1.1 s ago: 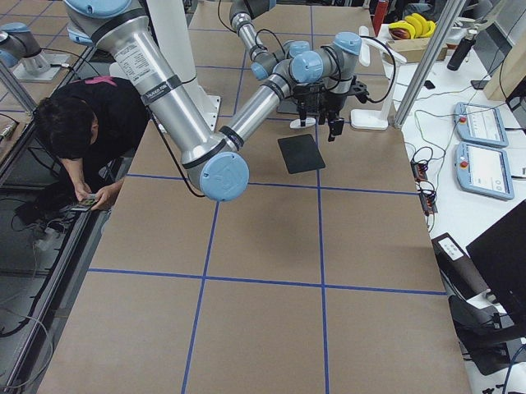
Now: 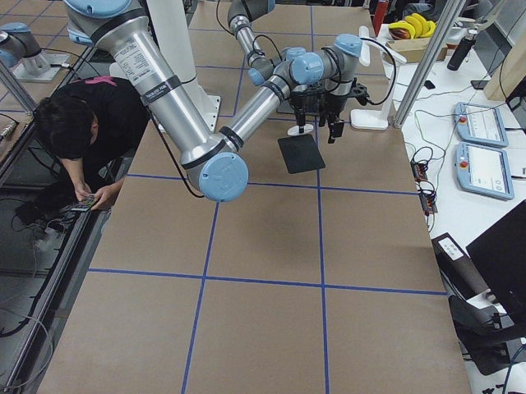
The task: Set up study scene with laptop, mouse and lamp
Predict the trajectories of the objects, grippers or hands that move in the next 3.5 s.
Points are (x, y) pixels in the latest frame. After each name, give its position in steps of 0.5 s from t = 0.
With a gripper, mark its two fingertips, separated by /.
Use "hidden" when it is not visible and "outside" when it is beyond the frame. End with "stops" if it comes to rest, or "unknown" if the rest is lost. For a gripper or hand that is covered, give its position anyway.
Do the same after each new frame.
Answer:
robot's left gripper: (298, 128)/(300, 133) (298, 129)/(300, 135) (298, 125)/(300, 134) (291, 100)/(289, 109) (295, 54)/(290, 63) (307, 17)/(301, 24) outside/(307, 1) outside
robot's right gripper: (321, 127)/(330, 143) (321, 128)/(330, 143) (322, 126)/(331, 142) (324, 122)/(334, 137) (330, 134)/(339, 151) (326, 181)/(331, 203) (305, 219)/(307, 244) (297, 227)/(298, 253)

